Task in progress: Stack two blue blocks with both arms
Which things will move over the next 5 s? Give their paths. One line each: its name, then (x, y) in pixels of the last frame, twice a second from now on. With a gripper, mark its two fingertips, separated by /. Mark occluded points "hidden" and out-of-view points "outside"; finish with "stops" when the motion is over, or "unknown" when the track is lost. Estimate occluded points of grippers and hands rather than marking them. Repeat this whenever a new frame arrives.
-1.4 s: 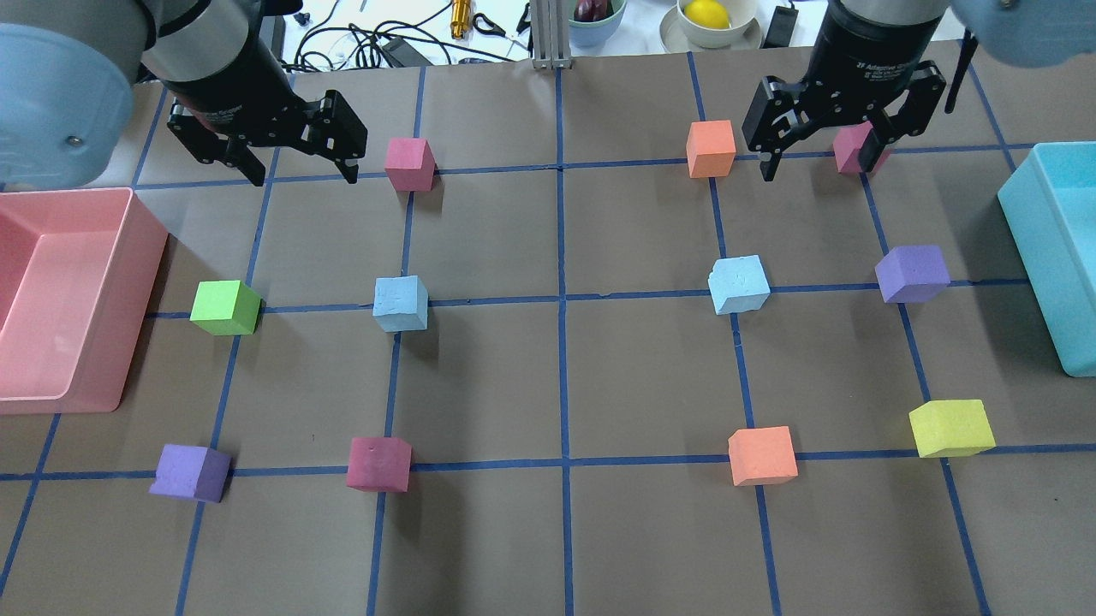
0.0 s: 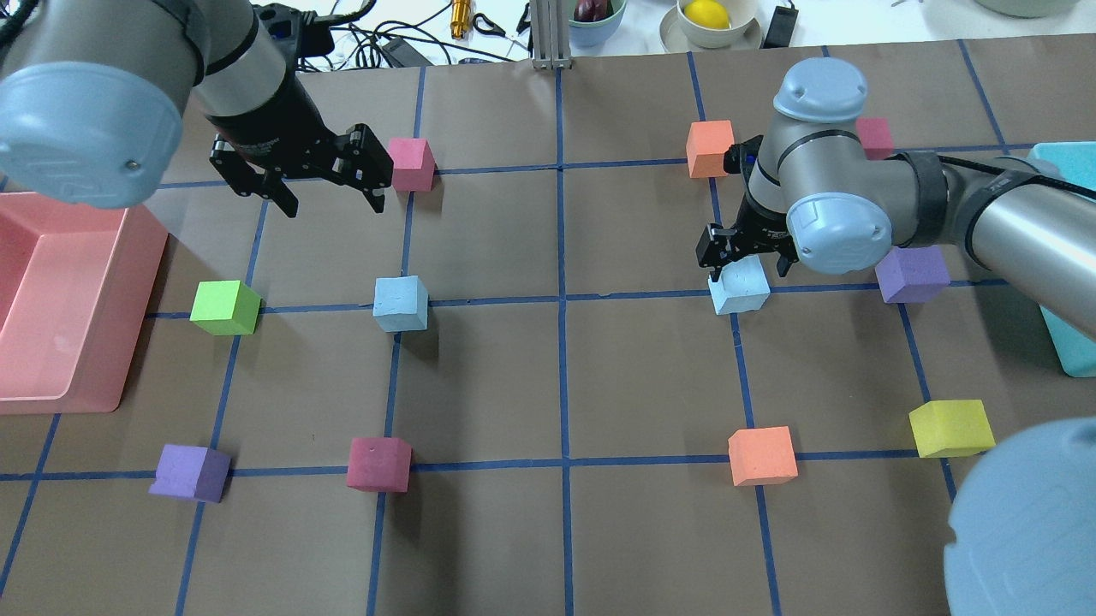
light blue block: (738, 284) (738, 281) (736, 273) (659, 302) (605, 337) (576, 365) stops
light blue block: (401, 303) (401, 303) (401, 303) (401, 303) (400, 300) (399, 296) (403, 280) (404, 280) (406, 283) (443, 294) (524, 314)
robot's left gripper: (302, 212)/(380, 207) (352, 256)/(420, 254) (367, 282)/(429, 282) (367, 293)/(427, 294) (375, 300)/(426, 301) (382, 294)/(415, 295) (387, 276)/(420, 276) (389, 277)/(422, 278) (389, 278)/(424, 279) (424, 288)/(460, 288) (506, 307)/(544, 306)
robot's right gripper: (717, 275)/(779, 270) (711, 274)/(769, 271) (717, 264)/(753, 263) (643, 282)/(681, 284) (573, 335)/(608, 336) (559, 355)/(593, 355) (554, 359)/(588, 359) (545, 355)/(593, 354) (542, 330)/(606, 330) (628, 252)/(696, 253) (719, 186)/(801, 182)

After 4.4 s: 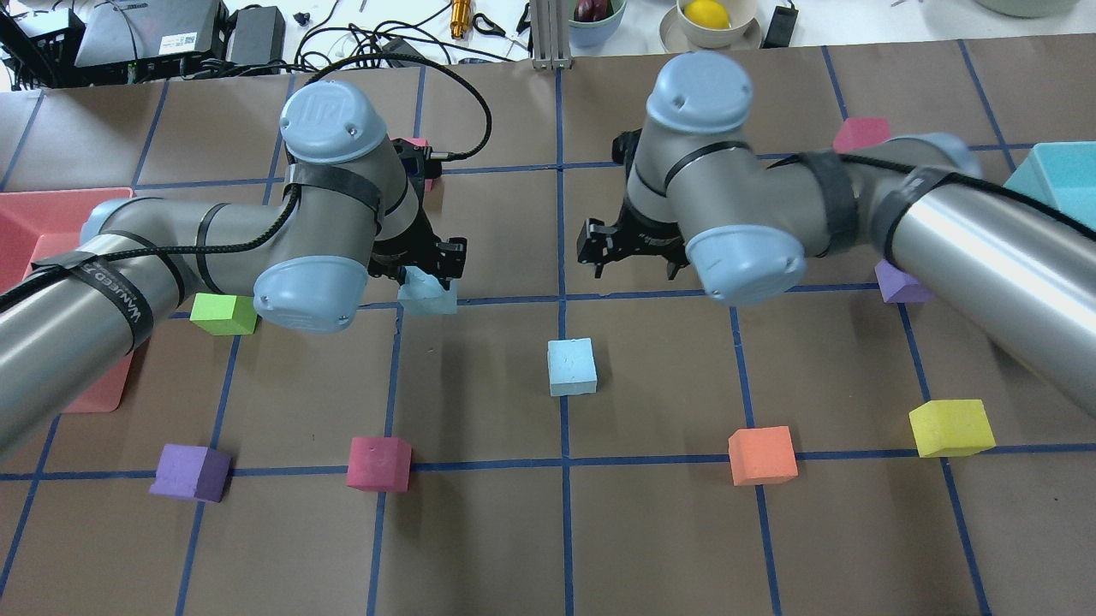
light blue block: (426, 289) (504, 310) (551, 326) (563, 339) (567, 350) stops
robot's left gripper: (412, 284)/(447, 284) (488, 303)/(525, 303) (536, 321)/(575, 318) (545, 336)/(583, 333) (554, 350)/(591, 348) (553, 356)/(590, 355) (555, 353)/(592, 352) stops
robot's right gripper: (601, 271)/(668, 273) (701, 197)/(781, 193) (759, 168)/(846, 167) (772, 169)/(862, 168) (774, 185)/(865, 179) stops

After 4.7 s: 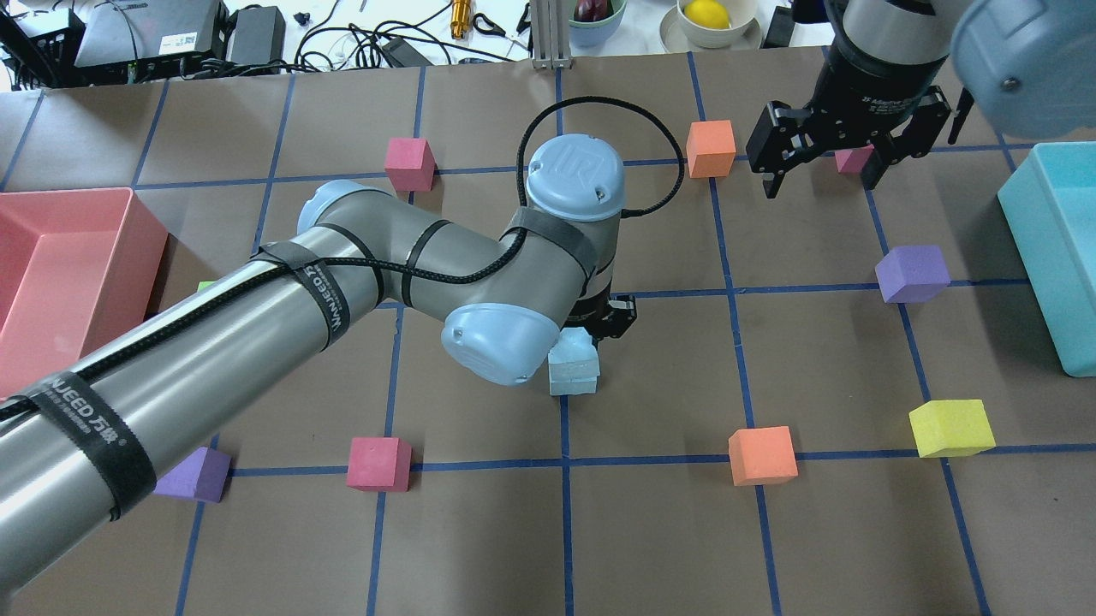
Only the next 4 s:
robot's left gripper: (554, 346)/(591, 345) (549, 345)/(589, 344) (534, 340)/(603, 337) (521, 319)/(592, 315) (432, 269)/(506, 273) (338, 224)/(419, 232) (282, 199)/(369, 204) (264, 200)/(352, 204) (243, 200)/(332, 202)

